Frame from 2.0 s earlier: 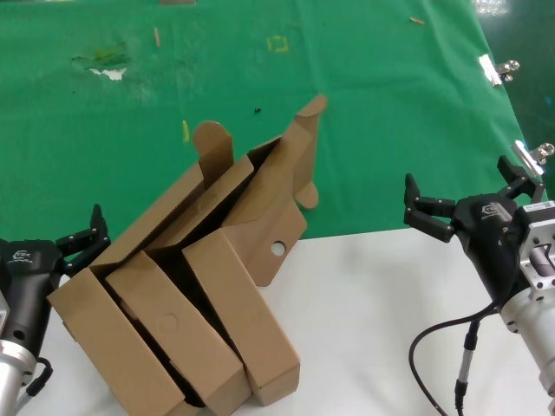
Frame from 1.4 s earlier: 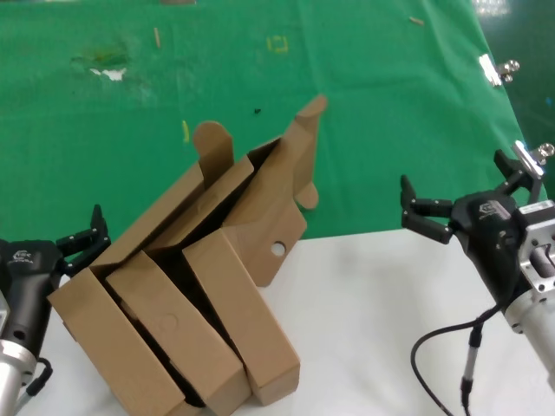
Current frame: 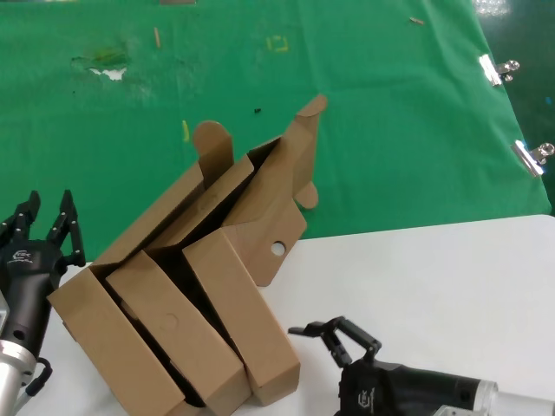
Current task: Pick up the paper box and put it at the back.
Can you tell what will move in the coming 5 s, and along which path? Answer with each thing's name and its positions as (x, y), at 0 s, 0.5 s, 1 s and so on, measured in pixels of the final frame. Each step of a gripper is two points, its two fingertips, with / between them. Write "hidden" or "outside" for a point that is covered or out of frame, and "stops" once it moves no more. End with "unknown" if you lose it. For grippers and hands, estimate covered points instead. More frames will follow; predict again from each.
open brown cardboard box: (256, 260) (256, 260) (276, 259) (367, 252) (450, 186) (474, 130) (460, 100) (390, 94) (359, 116) (358, 133) (364, 132)
robot's right gripper: outside/(298, 341) (286, 414)/(286, 374) (290, 406)/(290, 386) (308, 373)/(308, 367) (407, 296)/(408, 291) (434, 243)/(436, 238) (488, 202)/(489, 197) (431, 196)/(430, 191) (387, 218)/(387, 214) (408, 239)/(408, 235) (406, 227)/(406, 222)

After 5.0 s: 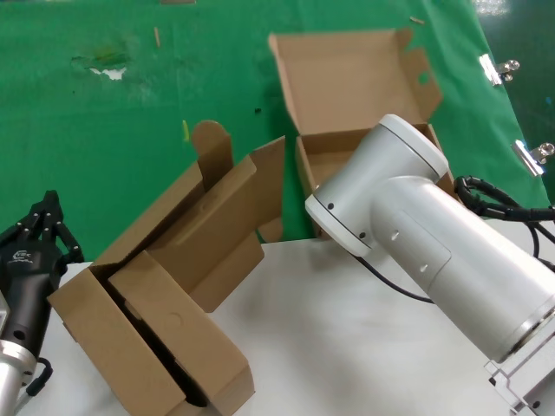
robot's right gripper: (406, 227)/(406, 222) (395, 230)/(399, 207) (319, 148)/(354, 89) (368, 130)/(428, 59) (389, 223)/(417, 150) (370, 207)/(378, 142) (361, 213)/(364, 182) (342, 188)/(344, 172) (335, 234)/(335, 230) (392, 232)/(392, 228) (417, 222)/(418, 218)

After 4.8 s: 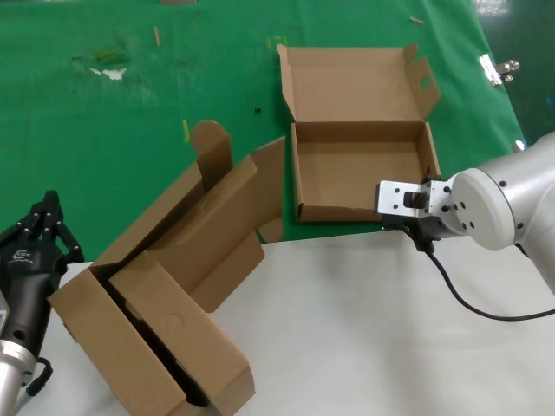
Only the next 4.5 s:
robot's left gripper: (45, 201)/(51, 201) (45, 201)/(51, 201) (45, 201)/(51, 201) (45, 201)/(51, 201) (45, 201)/(51, 201) (40, 202)/(56, 201) (31, 204)/(64, 202) (6, 208)/(86, 205) outside/(91, 211) outside/(94, 213)
robot's right gripper: (408, 222)/(408, 218) (432, 215)/(432, 211) (408, 229)/(409, 225) (427, 207)/(427, 203) (427, 141)/(429, 137) (452, 67)/(463, 55) (381, 101)/(418, 58) (350, 121)/(408, 65) (351, 138)/(437, 80) (384, 155)/(476, 119)

